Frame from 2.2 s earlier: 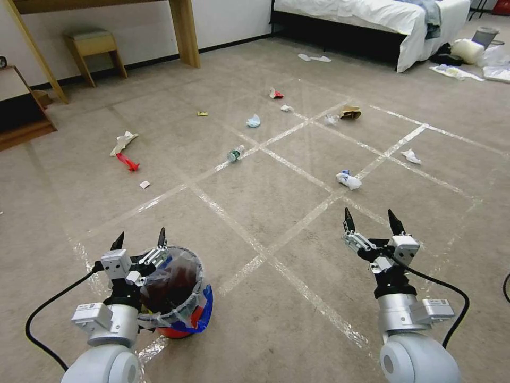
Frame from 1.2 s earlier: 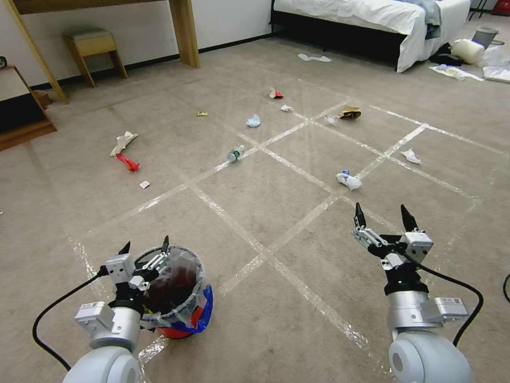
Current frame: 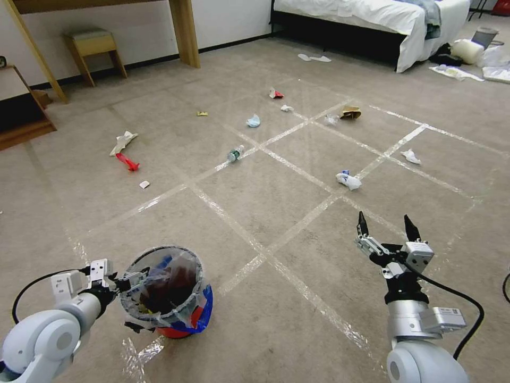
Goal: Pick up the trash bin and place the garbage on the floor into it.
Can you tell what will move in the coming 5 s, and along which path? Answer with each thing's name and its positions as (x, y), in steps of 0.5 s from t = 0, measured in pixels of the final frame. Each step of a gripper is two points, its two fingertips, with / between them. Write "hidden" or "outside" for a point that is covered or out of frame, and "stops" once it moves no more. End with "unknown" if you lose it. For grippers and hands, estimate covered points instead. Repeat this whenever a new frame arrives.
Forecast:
red trash bin with plastic liner: (167, 292) (167, 292) (167, 292) (166, 292) (164, 292) (165, 287) (174, 287) stops
clear plastic bottle with green label: (236, 154) (236, 154) (236, 154) (236, 154) (236, 154) (236, 154) (236, 154) (236, 154) (235, 158) (234, 170) (233, 186)
robot's left gripper: (116, 275)/(149, 269) (115, 282)/(146, 275) (117, 288)/(147, 282) (126, 285)/(141, 282) (135, 287)/(136, 287) (128, 276)/(129, 276) (138, 282)/(138, 282) stops

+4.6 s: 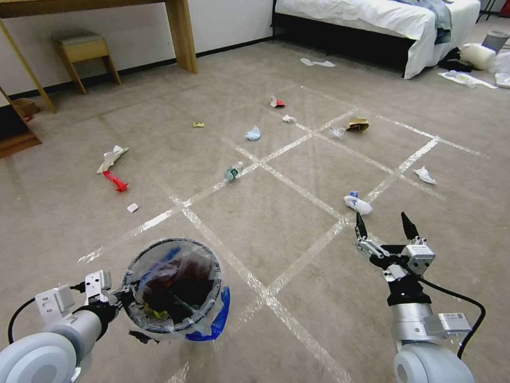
red trash bin with plastic liner: (175, 289) (175, 288) (175, 288) (174, 288) (173, 289) (173, 289) (175, 287) (176, 286) (174, 283) (172, 281) (169, 280)
clear plastic bottle with green label: (233, 172) (232, 189) (231, 206) (230, 215) (230, 216) (230, 216) (230, 216) (230, 216) (230, 216) (230, 217) (229, 223)
robot's right gripper: (404, 215)/(360, 214) (405, 215)/(360, 214) (403, 216)/(359, 215) (403, 216)/(358, 215) (405, 216)/(360, 215) (410, 218)/(364, 216) (417, 219)/(370, 216) (407, 219)/(361, 217) (396, 223)/(351, 223) (387, 225)/(344, 227) (387, 222)/(344, 224)

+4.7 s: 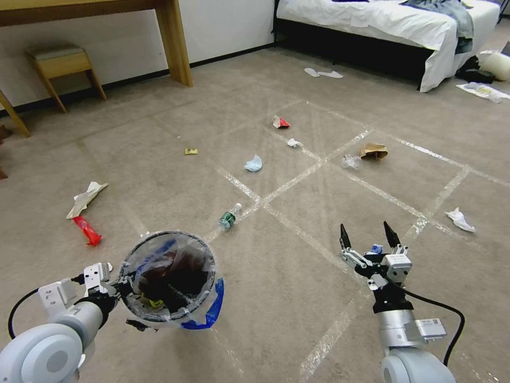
red trash bin with plastic liner: (171, 280) (168, 281) (165, 282) (164, 282) (162, 283) (162, 283) (162, 282) (161, 282) (158, 280) (147, 281) (142, 281)
clear plastic bottle with green label: (229, 218) (229, 226) (229, 235) (228, 243) (228, 251) (227, 258) stops
robot's left gripper: (133, 273)/(134, 273) (129, 276)/(129, 275) (127, 275)/(128, 275) (126, 276)/(127, 276) (124, 278)/(124, 278) (124, 278)/(124, 278) (123, 278)/(124, 277) (123, 277)/(123, 277) (121, 276)/(122, 276) (110, 280)/(111, 279) (97, 281)/(98, 281)
robot's right gripper: (386, 224)/(343, 226) (388, 221)/(345, 223) (388, 220)/(345, 222) (389, 220)/(346, 222) (389, 221)/(346, 223) (390, 221)/(347, 222) (390, 221)/(347, 222) (379, 221)/(337, 225) (369, 222)/(329, 226) (366, 219)/(326, 223) (364, 216)/(325, 220)

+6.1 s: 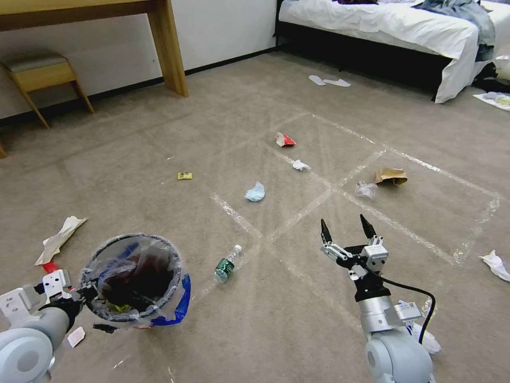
red trash bin with plastic liner: (135, 281) (135, 281) (135, 281) (135, 282) (135, 283) (134, 285) (128, 291) (119, 295) (117, 297) stops
clear plastic bottle with green label: (227, 265) (227, 270) (226, 274) (226, 278) (226, 281) stops
robot's left gripper: (95, 280)/(96, 280) (95, 281)/(95, 280) (96, 280)/(96, 280) (96, 280)/(97, 280) (96, 281)/(97, 281) (96, 284)/(96, 284) (89, 293)/(90, 293) (77, 300)/(77, 300) (74, 303)/(75, 303) stops
robot's right gripper: (363, 217)/(324, 221) (363, 217)/(324, 221) (363, 217)/(324, 221) (364, 217)/(325, 221) (365, 216)/(326, 219) (327, 227)/(299, 220) (268, 254)/(242, 246) (252, 269)/(226, 262) (241, 278)/(215, 270) (244, 284)/(219, 276) (246, 286)/(222, 280)

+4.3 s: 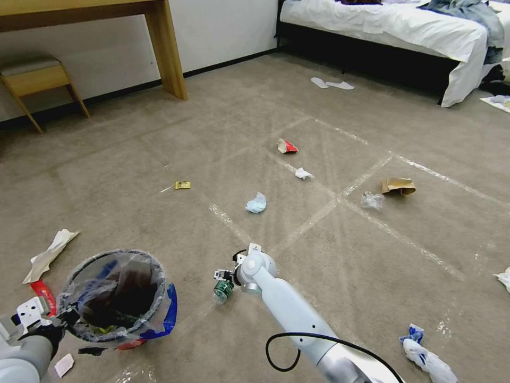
red trash bin with plastic liner: (116, 298) (116, 298) (116, 298) (118, 295) (116, 296) (117, 296) (119, 295) (120, 295) (124, 294) (136, 287) (146, 278)
clear plastic bottle with green label: (226, 284) (226, 284) (227, 285) (229, 285) (229, 284) (232, 282) (229, 279) (227, 275) (242, 266) (243, 222) (221, 184)
robot's left gripper: (74, 305)/(75, 304) (75, 304)/(76, 304) (76, 303)/(77, 303) (77, 301)/(77, 300) (75, 302)/(76, 301) (76, 302)/(77, 302) (78, 301)/(79, 301) (80, 301)/(81, 300) (82, 299)/(83, 299) (92, 293)/(92, 293) (108, 279)/(108, 279)
robot's right gripper: (242, 283)/(217, 275) (247, 286)/(222, 279) (248, 286)/(223, 280) (247, 284)/(222, 279) (245, 285)/(224, 281) (238, 284)/(229, 282) (235, 281)/(228, 280) (230, 279)/(225, 278) (243, 271)/(238, 270) (256, 230)/(251, 229) (227, 185)/(223, 185)

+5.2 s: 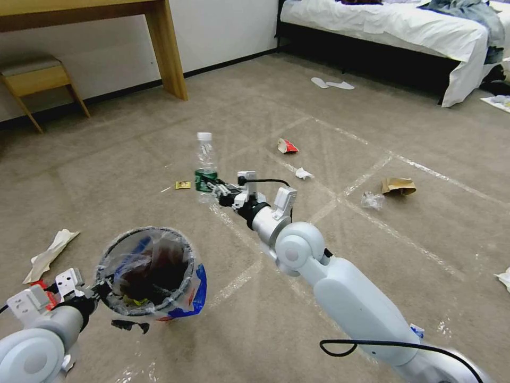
red trash bin with plastic liner: (150, 274) (156, 271) (158, 269) stops
clear plastic bottle with green label: (206, 170) (196, 181) (199, 186) (181, 189) (160, 220) (147, 241) (146, 244) (152, 246) (163, 261) (162, 279) (162, 278)
robot's left gripper: (111, 277)/(111, 276) (120, 273)/(120, 272) (122, 270)/(123, 269) (121, 267)/(121, 266) (120, 265)/(120, 265) (119, 264)/(120, 264) (120, 265)/(121, 265) (120, 266)/(120, 266) (119, 267)/(120, 267) stops
robot's right gripper: (211, 177)/(207, 177) (205, 191)/(201, 193) (211, 194)/(207, 196) (188, 195)/(184, 196) (168, 221)/(164, 223) (158, 246)/(153, 249) (149, 249)/(145, 252) (157, 250)/(152, 253) (179, 248)/(164, 260) (186, 245)/(156, 267) (177, 228)/(145, 248)

